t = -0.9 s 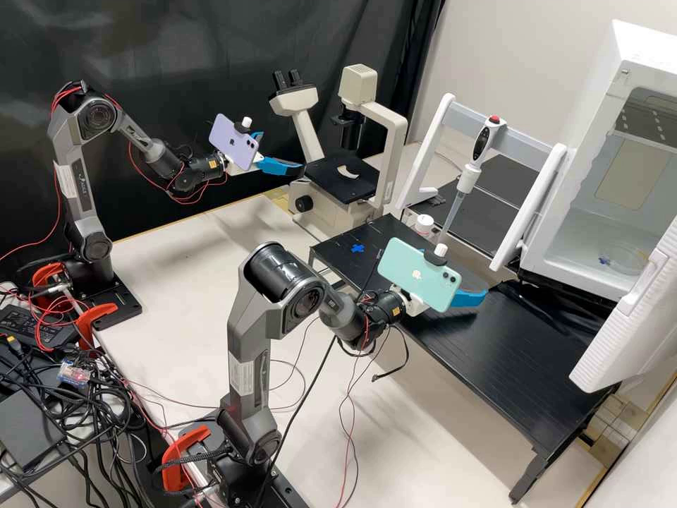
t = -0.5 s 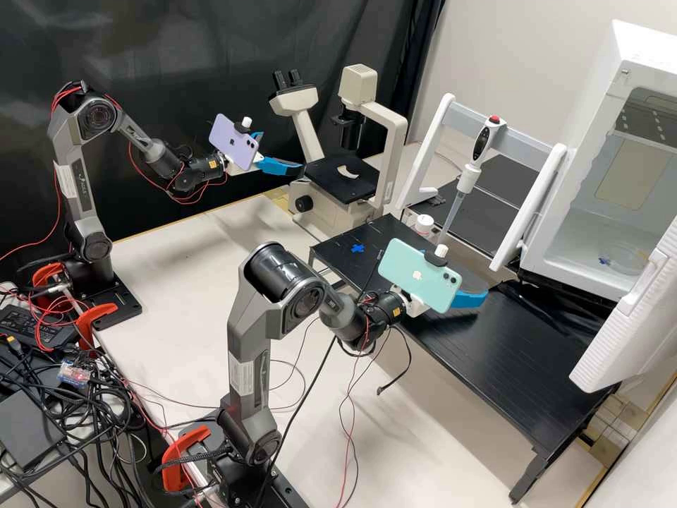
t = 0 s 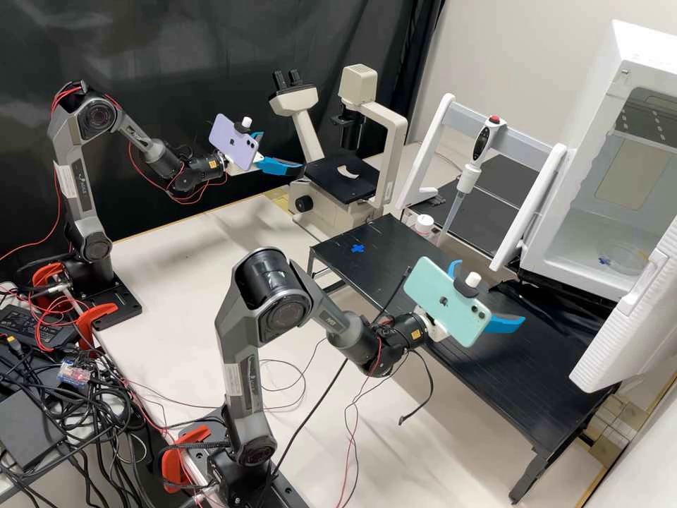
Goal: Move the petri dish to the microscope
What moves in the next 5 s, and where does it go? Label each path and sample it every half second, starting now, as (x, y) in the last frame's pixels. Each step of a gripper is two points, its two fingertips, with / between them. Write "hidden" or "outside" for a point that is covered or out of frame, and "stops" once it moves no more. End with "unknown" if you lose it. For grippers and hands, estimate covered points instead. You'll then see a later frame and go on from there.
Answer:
clear petri dish: (623, 255) (623, 255) (623, 255) (623, 255) (623, 255) (623, 255) (622, 255) (622, 256) (616, 259) (591, 274) (567, 290)
robot's right gripper: (519, 323)/(463, 268) (588, 316)/(531, 255) (644, 293)/(582, 236) (655, 280)/(590, 234) (659, 288)/(596, 241) (643, 276)/(608, 250) (634, 277)/(600, 252) (634, 278)/(600, 253) (634, 281)/(599, 256) (631, 288)/(597, 262) (588, 301)/(554, 273)

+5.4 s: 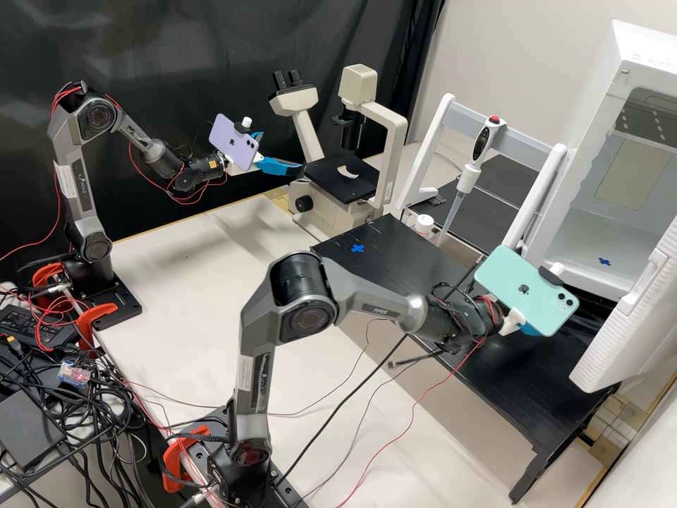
clear petri dish: (547, 302) (456, 256) (378, 210) (346, 177) (332, 156) (332, 157) (348, 160) (349, 162) (346, 167) stops
robot's right gripper: (552, 318)/(518, 288) (473, 267)/(434, 248) (395, 215)/(355, 211) (365, 190)/(328, 189) (356, 161)/(321, 161) (355, 170)/(322, 169) (368, 166)/(337, 158) (381, 173)/(326, 159) (380, 182)/(325, 170) (374, 183)/(315, 177) (395, 171)/(328, 165)

